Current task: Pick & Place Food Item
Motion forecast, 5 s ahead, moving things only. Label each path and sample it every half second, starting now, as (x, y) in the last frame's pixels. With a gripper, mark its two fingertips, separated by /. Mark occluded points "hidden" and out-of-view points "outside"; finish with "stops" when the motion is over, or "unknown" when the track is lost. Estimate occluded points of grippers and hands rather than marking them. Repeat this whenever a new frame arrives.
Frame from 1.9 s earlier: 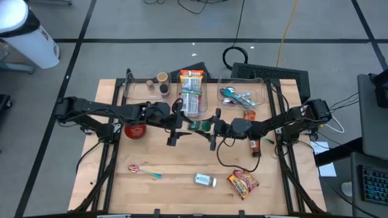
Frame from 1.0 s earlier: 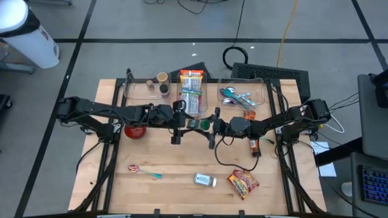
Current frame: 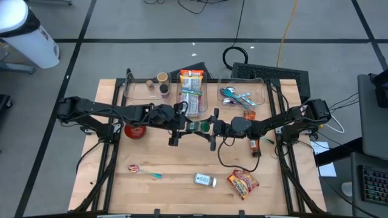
green-capped spice bottle: (198, 127) (201, 128) (203, 132) (212, 134) (213, 132) (213, 130) (213, 129) (212, 128) (210, 127) (208, 125) (201, 126)
robot's left gripper: (193, 121)/(192, 130) (197, 123)/(196, 132) (201, 127)/(198, 136) (210, 130)/(207, 139) (211, 127)/(209, 137) (211, 125)/(210, 135) (210, 123)/(209, 133) (210, 123)/(209, 133) (210, 118)/(208, 133) (208, 119)/(204, 135) (208, 116)/(205, 133)
robot's right gripper: (194, 134)/(195, 125) (194, 136)/(195, 124) (196, 141)/(197, 129) (199, 141)/(200, 129) (201, 139)/(202, 127) (204, 137)/(206, 124) (209, 136)/(211, 125) (209, 134)/(211, 125) (208, 132)/(210, 123) (205, 129)/(208, 120) (199, 131)/(201, 122)

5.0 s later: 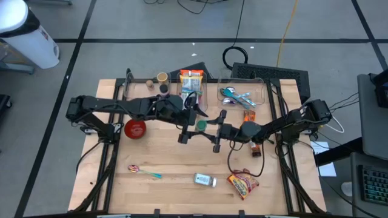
green-capped spice bottle: (201, 126) (201, 125) (185, 115) (170, 104) (154, 93) (146, 87) (138, 81) (139, 78) (139, 79) (139, 81) (140, 82)
robot's left gripper: (208, 116)/(205, 133) (207, 118)/(205, 130) (207, 118)/(206, 128) (187, 98)/(188, 108) (159, 87)/(163, 95) (150, 85)/(156, 90) (137, 76)/(144, 78) (133, 73)/(141, 73) (133, 74)/(140, 74) stops

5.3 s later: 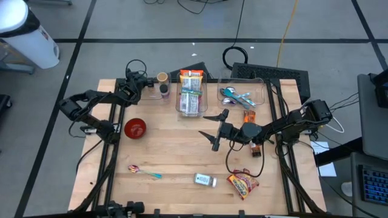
robot's left gripper: (135, 76)/(142, 75) (134, 75)/(143, 74) (137, 72)/(146, 72) (173, 96)/(175, 103) (180, 108)/(178, 117) (176, 102)/(174, 113) (177, 102)/(176, 112) (176, 113)/(172, 122) (162, 128)/(153, 137) (162, 128)/(156, 138) (161, 134)/(154, 144)

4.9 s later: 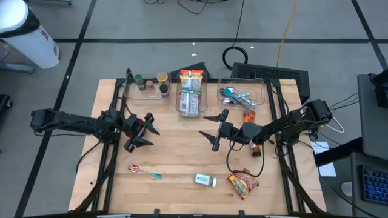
iridescent spoon: (143, 171) (143, 171) (143, 171) (143, 171) (143, 171) (143, 171) (143, 171) (144, 171) (145, 170) (147, 167) (155, 154)
robot's left gripper: (160, 135)/(154, 145) (163, 139)/(158, 149) (164, 146)/(159, 156) (151, 154)/(149, 164) (146, 165)/(143, 174) (145, 167)/(142, 176) (143, 164)/(141, 173) (143, 162)/(141, 169) (142, 165)/(142, 167) (145, 165)/(145, 165) (155, 154)/(155, 155)
robot's right gripper: (199, 131)/(203, 118) (199, 132)/(202, 120) (193, 137)/(196, 124) (194, 138)/(196, 125) stops

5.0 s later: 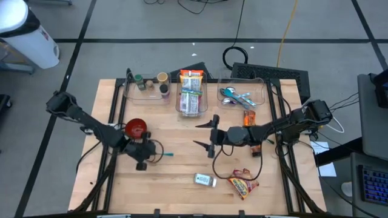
iridescent spoon: (155, 154) (167, 143) (174, 140) (175, 140) (175, 140) (176, 140) (176, 139) (176, 139) (176, 139) (178, 138) (179, 135)
robot's left gripper: (155, 154)/(155, 155) (169, 143)/(169, 143) (176, 141)/(176, 141) (176, 141)/(176, 141) (176, 141)/(176, 141) (177, 141)/(177, 141) (177, 139)/(177, 139) (177, 139)/(177, 139) (177, 139)/(177, 139) (180, 137)/(180, 139) (185, 136)/(183, 142)
robot's right gripper: (194, 140)/(196, 127) (193, 146)/(195, 133) (183, 148)/(184, 136) (186, 145)/(187, 134) (187, 142)/(187, 137) (187, 140)/(187, 140) (187, 141)/(187, 139) (189, 140)/(189, 135) (189, 138)/(189, 138) stops

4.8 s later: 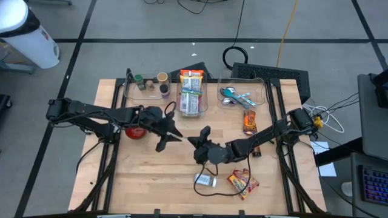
iridescent spoon: (179, 137) (179, 132) (179, 126) (194, 117) (221, 105) (237, 97) (238, 94) (237, 94) stops
robot's left gripper: (182, 137)/(181, 141) (186, 144)/(182, 152) (181, 160)/(177, 169) (180, 162)/(176, 170) (180, 154)/(175, 162) (179, 151)/(175, 158) (179, 151)/(175, 158) (180, 148)/(176, 156) (180, 148)/(176, 156) (180, 148)/(176, 156) (180, 145)/(178, 152)
robot's right gripper: (189, 137)/(189, 137) (191, 133)/(191, 133) (191, 133)/(191, 133) (200, 124)/(200, 124) (226, 106)/(226, 106) (245, 96)/(245, 96) (243, 95)/(243, 95) (245, 96)/(245, 96) (244, 97)/(244, 97) (240, 95)/(243, 93) (226, 102)/(227, 98)

